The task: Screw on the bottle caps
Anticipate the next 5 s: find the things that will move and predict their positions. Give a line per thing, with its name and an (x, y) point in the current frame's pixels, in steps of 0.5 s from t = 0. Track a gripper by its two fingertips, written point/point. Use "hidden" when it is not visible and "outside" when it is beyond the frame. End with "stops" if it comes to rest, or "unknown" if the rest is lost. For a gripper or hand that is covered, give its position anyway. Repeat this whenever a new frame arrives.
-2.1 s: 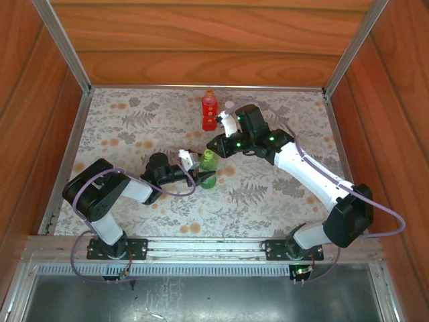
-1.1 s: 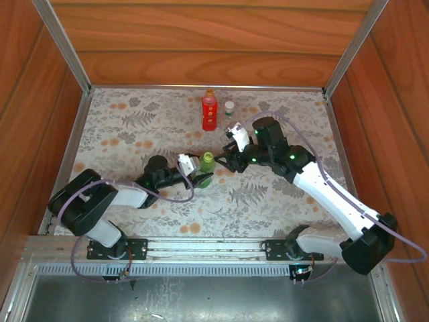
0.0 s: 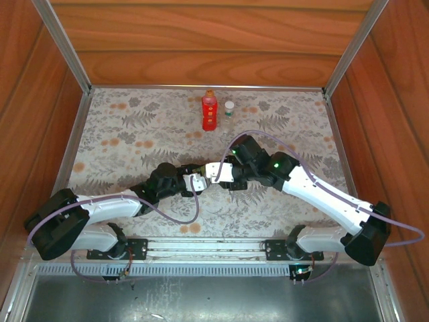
robot's right gripper: (218, 183)/(217, 170) (216, 178)/(216, 166) (216, 178)/(215, 167) (215, 178)/(216, 170) (211, 175)/(217, 172) (219, 178)/(224, 164) (220, 182)/(218, 166) (215, 180)/(213, 172) (211, 177)/(215, 171) (213, 177)/(221, 167) (217, 181)/(216, 168)

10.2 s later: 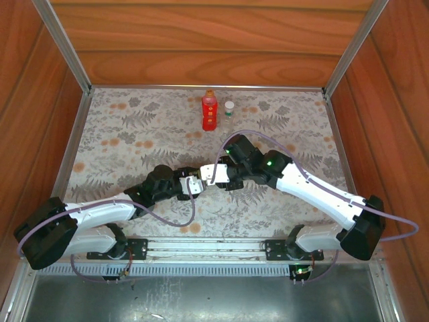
green plastic bottle: (196, 178) (196, 177) (196, 177) (196, 177) (196, 177) (196, 177) (196, 176) (194, 172) (194, 176) (197, 168) (210, 139)
green bottle cap: hidden hidden (210, 174) (210, 174) hidden (210, 175) (210, 174) (202, 161) (202, 159) (204, 151) (212, 122)
robot's left gripper: (202, 170)/(205, 186) (201, 169)/(204, 185) (201, 169)/(205, 185) (201, 168)/(205, 184) (201, 169)/(205, 185) (201, 169)/(204, 185) (199, 168)/(204, 184) (196, 161)/(203, 177) (199, 162)/(205, 178) (196, 156)/(206, 180) (182, 157)/(198, 177)
robot's right gripper: (214, 183)/(213, 172) (212, 178)/(213, 170) (210, 176)/(216, 173) (214, 179)/(217, 165) (213, 180)/(212, 172) (212, 178)/(213, 170) (211, 178)/(215, 167) (209, 167)/(218, 154) (197, 164)/(201, 156) (199, 159)/(204, 153) (208, 122)/(214, 117)

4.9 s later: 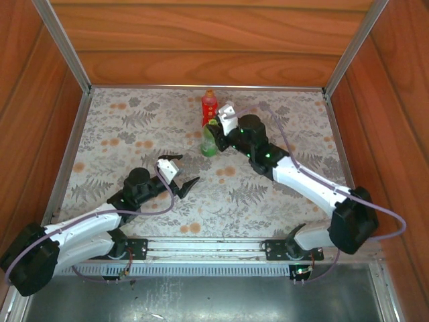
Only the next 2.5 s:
robot's left gripper: (183, 156)/(199, 177) (179, 158)/(196, 177) (179, 158)/(196, 177) (152, 144)/(175, 157) (112, 147)/(137, 149) (110, 142)/(133, 140)
robot's right gripper: (208, 126)/(214, 121) (206, 123)/(212, 119) (202, 124)/(219, 112) (236, 138)/(259, 128) (268, 146)/(291, 144) (270, 140)/(293, 140)

